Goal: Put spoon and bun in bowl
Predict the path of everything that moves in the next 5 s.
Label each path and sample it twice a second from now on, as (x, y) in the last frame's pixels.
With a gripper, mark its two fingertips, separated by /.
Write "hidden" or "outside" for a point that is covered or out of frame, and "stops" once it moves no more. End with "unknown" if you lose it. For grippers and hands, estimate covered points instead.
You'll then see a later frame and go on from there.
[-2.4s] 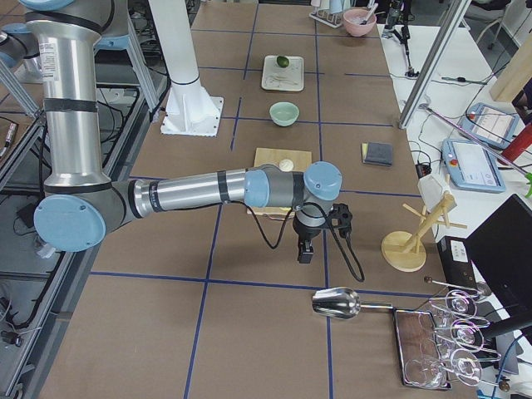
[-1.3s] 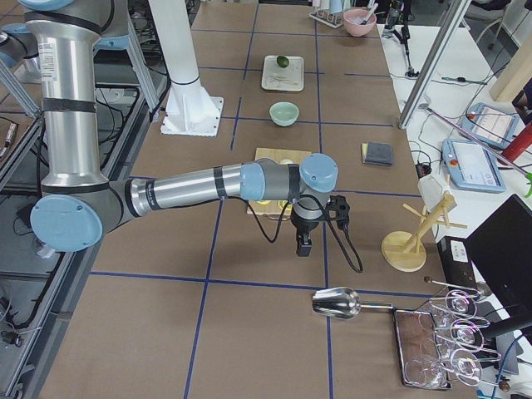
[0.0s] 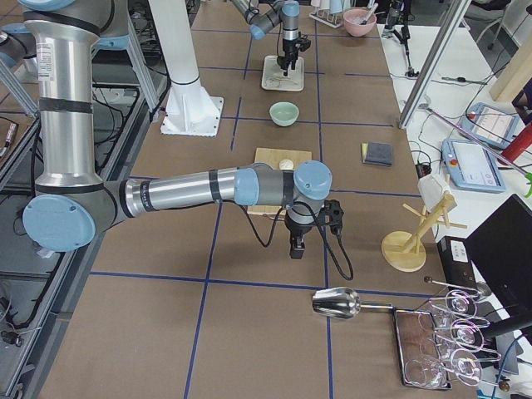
white spoon: (281, 79) (281, 79) (281, 79) (281, 80) (280, 88) (279, 97) (280, 104) (288, 107) (292, 110) (292, 114) (293, 116)
robot's left gripper: (290, 71)/(283, 77) (291, 75)/(285, 82) (290, 78)/(285, 83) (288, 80)/(286, 82) (288, 78)/(287, 80) (292, 85)/(292, 87) (285, 107)/(284, 108) (286, 110)/(286, 112) (294, 108)/(293, 110) (298, 101)/(296, 105) (308, 74)/(305, 80)
robot's right gripper: (292, 226)/(293, 253) (292, 226)/(293, 254) (292, 226)/(293, 253) (292, 225)/(293, 253) (292, 222)/(294, 249) (293, 215)/(296, 242) (293, 206)/(297, 233) (292, 205)/(297, 232) (292, 205)/(297, 232) (291, 198)/(295, 223) (291, 176)/(291, 198)

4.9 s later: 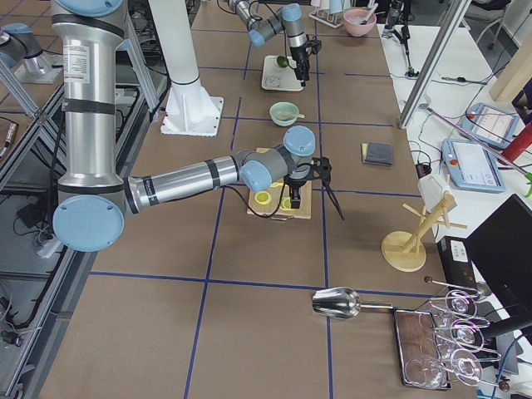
round white bun: hidden hidden hidden (286, 164) (287, 163) (288, 162) (288, 146) (288, 127) (288, 108) hidden hidden
robot's left gripper: (306, 80)/(303, 85) (312, 58)/(307, 64) (312, 54)/(306, 60) (312, 53)/(306, 60) (312, 53)/(306, 60) (312, 53)/(306, 60) (312, 52)/(306, 59) (307, 48)/(301, 54) stops
robot's right gripper: (292, 180)/(293, 203) (290, 160)/(288, 179) (288, 155)/(286, 173) (285, 157)/(284, 174) (285, 159)/(284, 174) (285, 161)/(284, 169) (288, 151)/(287, 156) (292, 123)/(291, 129) (286, 105)/(284, 112) (288, 100)/(283, 114) (290, 105)/(284, 122)

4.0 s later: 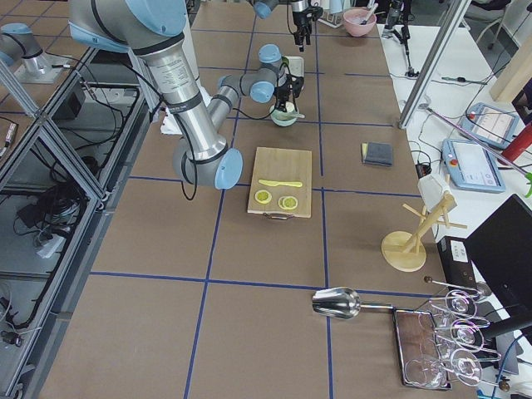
round white bun: (288, 106) hidden hidden hidden hidden (278, 112) stops
robot's left gripper: (306, 46)/(300, 53) (306, 47)/(300, 53) (310, 43)/(303, 50) (320, 22)/(313, 29) (316, 7)/(309, 12) (313, 1)/(307, 6) outside/(306, 4) outside outside outside/(301, 2) outside/(301, 4)
robot's right gripper: (286, 105)/(284, 111) (288, 100)/(283, 114) (291, 107)/(284, 123) (298, 144)/(294, 163) (294, 189)/(294, 213) (285, 221)/(289, 247) (289, 227)/(293, 254) stops

